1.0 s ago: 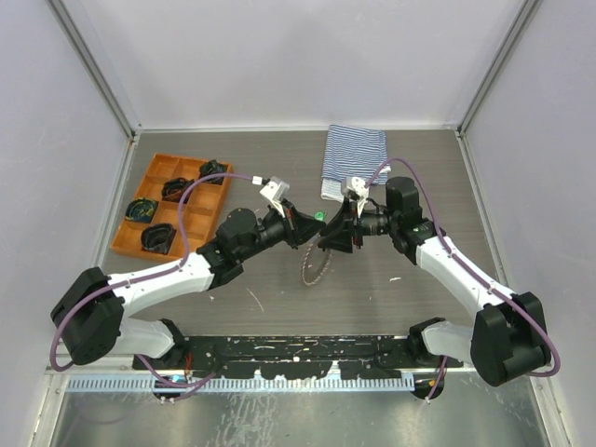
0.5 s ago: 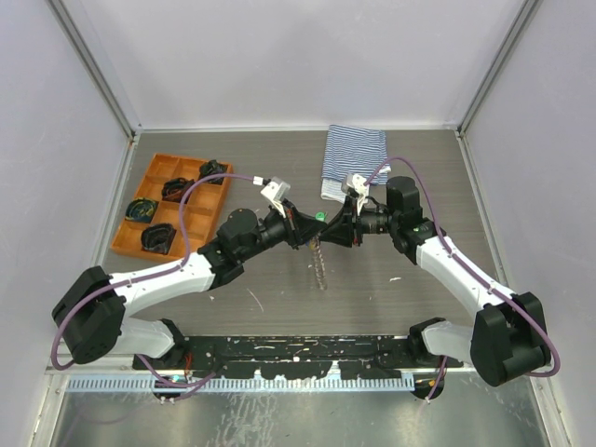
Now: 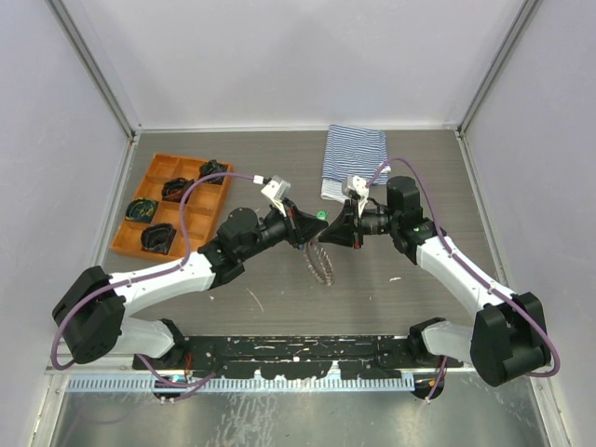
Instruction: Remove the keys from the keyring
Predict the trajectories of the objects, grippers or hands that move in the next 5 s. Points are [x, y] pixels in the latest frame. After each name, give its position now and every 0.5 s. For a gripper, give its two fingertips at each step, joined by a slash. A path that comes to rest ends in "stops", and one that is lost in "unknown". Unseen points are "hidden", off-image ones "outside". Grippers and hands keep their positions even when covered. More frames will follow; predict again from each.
large metal keyring with keys: [319, 262] [319, 259] [315, 256] [324, 244] [329, 233] [339, 232] [342, 234] [304, 209] [285, 179] [280, 170] [277, 174]
key with green tag: [321, 217] [311, 217] [312, 217] [312, 217] [278, 200] hidden [252, 210] stops
robot's left gripper: [326, 221]/[327, 222] [314, 219]/[315, 220] [315, 221]/[316, 221] [316, 221]/[317, 222] [281, 206]/[282, 206] [254, 210]/[255, 209] [233, 199]/[252, 192] [231, 213]/[251, 209] [219, 230]/[238, 228] [214, 238]/[234, 236] [214, 218]/[234, 217]
robot's right gripper: [319, 238]/[319, 237] [322, 232]/[322, 231] [323, 228]/[323, 228] [329, 222]/[329, 222] [345, 208]/[345, 207] [353, 209]/[353, 208] [350, 211]/[350, 211] [313, 186]/[314, 185] [291, 158]/[292, 158] [281, 146]/[286, 144] [286, 151]/[303, 133]

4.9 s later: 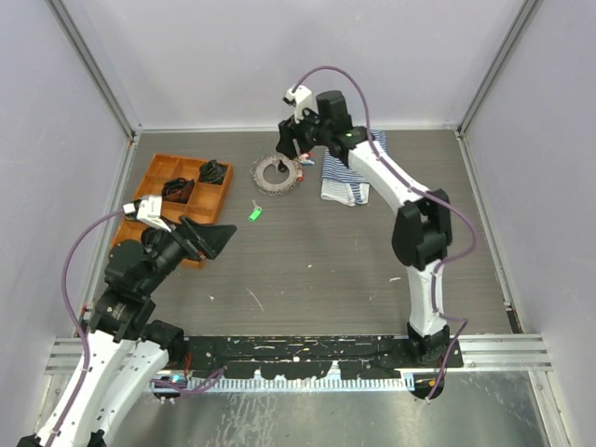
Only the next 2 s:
robot's left gripper: [215, 225]/[235, 224] [189, 170]/[209, 180] [173, 174]/[197, 190] [172, 183]/[196, 200] [177, 188]/[202, 203]
robot's right gripper: [279, 149]/[293, 136] [367, 127]/[402, 98] [390, 110]/[433, 89] [390, 113]/[431, 96] [388, 119]/[429, 102]

